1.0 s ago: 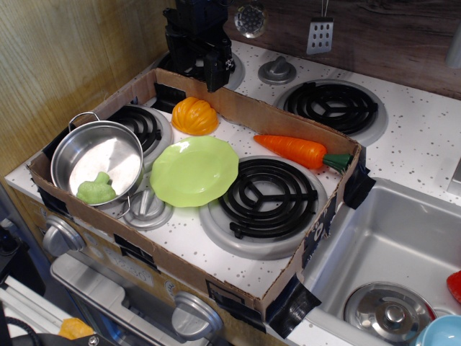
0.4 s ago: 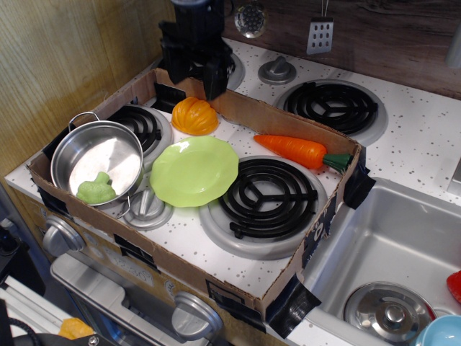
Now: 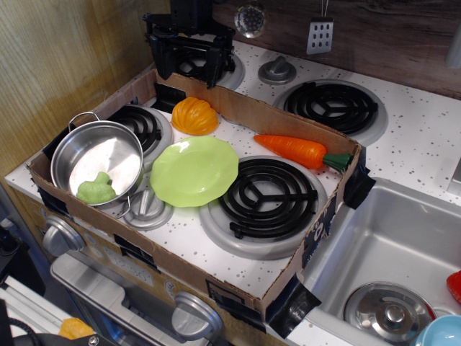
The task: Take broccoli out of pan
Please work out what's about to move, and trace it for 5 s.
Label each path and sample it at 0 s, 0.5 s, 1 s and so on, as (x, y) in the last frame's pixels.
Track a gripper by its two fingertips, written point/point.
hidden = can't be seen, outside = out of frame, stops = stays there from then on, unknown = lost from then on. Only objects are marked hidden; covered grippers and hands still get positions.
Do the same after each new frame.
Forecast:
green toy broccoli: (97, 190) (97, 190) (97, 190) (97, 190) (97, 190) (98, 189) (101, 188) (103, 187) (94, 182) (99, 114) (130, 68)
black robot gripper: (165, 79)/(210, 89) (138, 77)/(190, 80) (102, 81)/(158, 85) (73, 132)/(130, 128) (62, 175)/(120, 165) (69, 187)/(125, 174) (76, 196)/(130, 183) (89, 187)/(119, 183) (82, 179)/(105, 177) (88, 110)/(111, 110) (123, 64)/(143, 67)

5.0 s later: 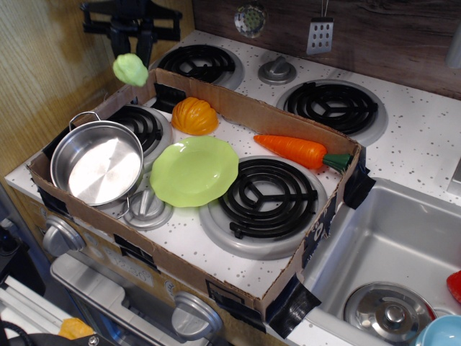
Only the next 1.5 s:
green toy broccoli: (130, 68) (132, 85) (138, 112) (133, 118)
black robot gripper: (123, 64)/(143, 67) (124, 82)/(144, 84) (129, 107)/(148, 109) (123, 113)/(144, 115)

